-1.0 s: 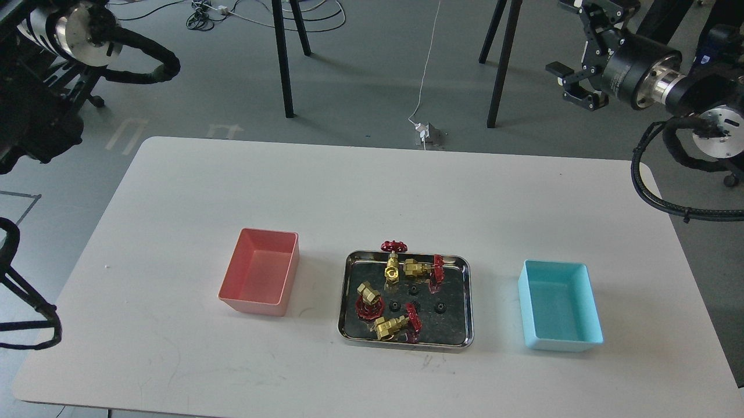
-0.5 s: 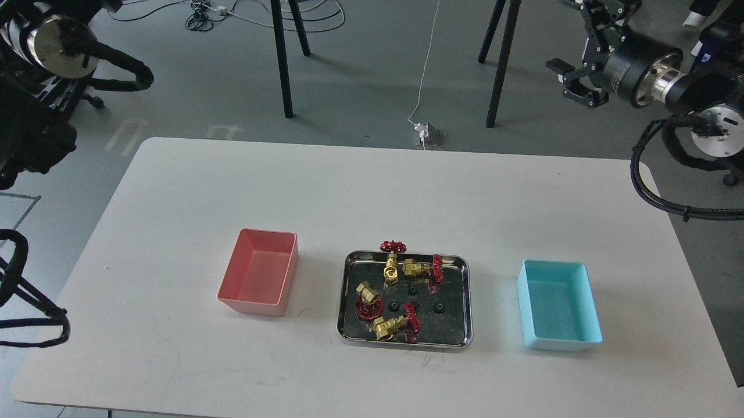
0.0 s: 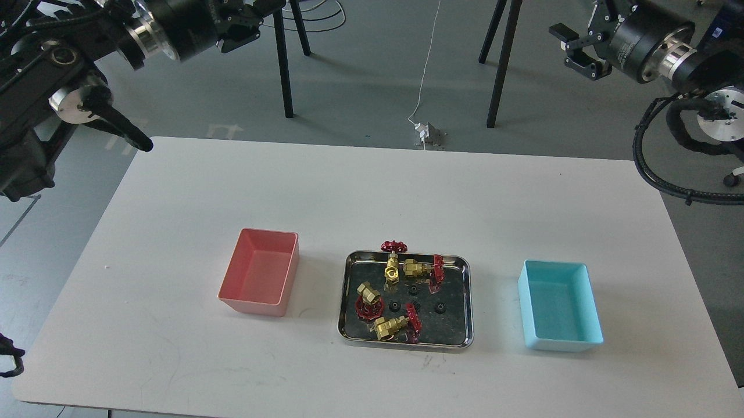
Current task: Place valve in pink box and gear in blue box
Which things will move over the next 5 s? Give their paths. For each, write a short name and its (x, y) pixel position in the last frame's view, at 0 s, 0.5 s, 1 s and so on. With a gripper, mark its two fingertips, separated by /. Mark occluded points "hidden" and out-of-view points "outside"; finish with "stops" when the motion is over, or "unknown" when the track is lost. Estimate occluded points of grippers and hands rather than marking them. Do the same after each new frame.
brass valve with red handwheel: (369, 302) (369, 302) (369, 302) (369, 302) (370, 301) (369, 293) (317, 250) (260, 251) (266, 263) (267, 274) (267, 274)
robot's left gripper: outside/(281, 12) (344, 108)/(309, 90) (373, 265)/(342, 233) (394, 299)/(361, 273) (386, 304)/(362, 285) (376, 292)/(372, 289) (318, 249)/(314, 246) (264, 250)/(258, 247) (282, 259)/(247, 244) (227, 77)/(212, 109) outside
robot's right gripper: outside/(552, 26) outside/(559, 7) outside outside/(563, 2) outside/(561, 0) outside/(568, 3) outside/(574, 7) outside/(572, 4) outside/(568, 5) (456, 89)/(484, 112) (447, 295)/(476, 267)

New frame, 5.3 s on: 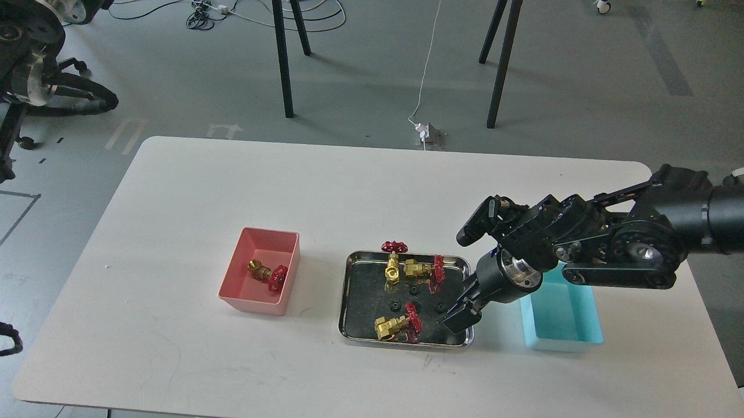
small black gear: (439, 308) hidden hidden hidden hidden hidden hidden hidden (544, 302) (555, 309) (551, 311)
robot's right gripper: (440, 322)/(464, 288) (421, 327)/(444, 294) (427, 330)/(444, 298) (422, 325)/(436, 296) (434, 323)/(446, 297) (432, 318)/(441, 299) (434, 313)/(437, 306) (431, 293)/(433, 290) (541, 298)/(545, 296) (529, 293)/(560, 277) (514, 94)/(537, 120)

